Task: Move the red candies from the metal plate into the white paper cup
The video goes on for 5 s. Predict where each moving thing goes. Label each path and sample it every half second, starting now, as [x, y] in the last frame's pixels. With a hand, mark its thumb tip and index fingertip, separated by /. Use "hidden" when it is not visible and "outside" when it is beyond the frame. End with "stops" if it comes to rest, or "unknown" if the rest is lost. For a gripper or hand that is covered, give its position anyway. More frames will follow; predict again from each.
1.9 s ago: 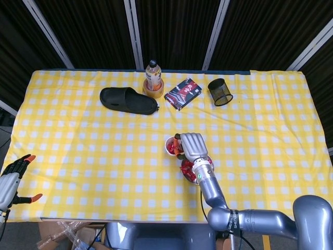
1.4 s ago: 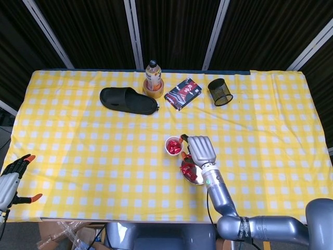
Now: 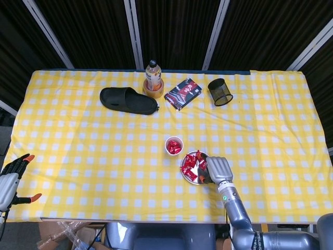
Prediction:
red wrapped candy: [193, 162] [193, 162] [193, 163] [193, 166] [194, 168] [194, 169] [194, 171] [195, 170] [195, 160] [184, 147] [176, 146]
right robot hand: [200, 177]/[200, 159] [200, 179]/[199, 162] [198, 179]/[197, 161] [196, 180]/[196, 163] [197, 179]/[196, 163] [197, 176]/[196, 161] [196, 176]/[196, 166] [198, 172]/[198, 168] [197, 163]/[197, 158] [188, 150]/[188, 145] [182, 150]/[180, 144]

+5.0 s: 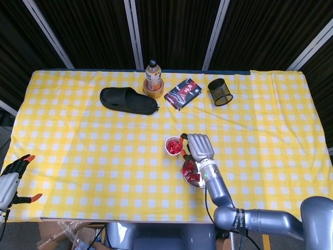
red wrapped candy: hidden hidden [206, 168] [206, 168] [207, 170] [205, 172] [202, 165] [194, 152] [183, 148] [179, 148] [178, 147]
right robot hand: [182, 150]/[180, 144] [185, 152]/[183, 142] [198, 169]/[196, 156] [206, 175]/[204, 161] [209, 177]/[208, 165] [207, 177]/[206, 169] [204, 168]/[204, 162] [196, 156]/[195, 150] [184, 152]/[184, 145] [182, 152]/[181, 143] [189, 162]/[188, 149]

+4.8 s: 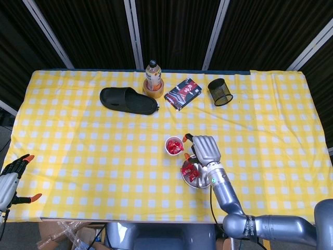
red wrapped candy: [194, 176] [194, 176] [194, 176] [194, 176] [194, 176] [194, 176] [194, 176] [194, 170] [186, 152] [181, 145] [180, 146]
right robot hand: [185, 154]/[184, 142] [196, 174]/[194, 160] [193, 184]/[191, 170] [191, 185]/[190, 171] [194, 184]/[193, 171] [194, 182]/[194, 172] [195, 180]/[195, 173] [196, 173]/[196, 167] [187, 155]/[187, 148] [181, 149]/[181, 142] [180, 150]/[179, 142]

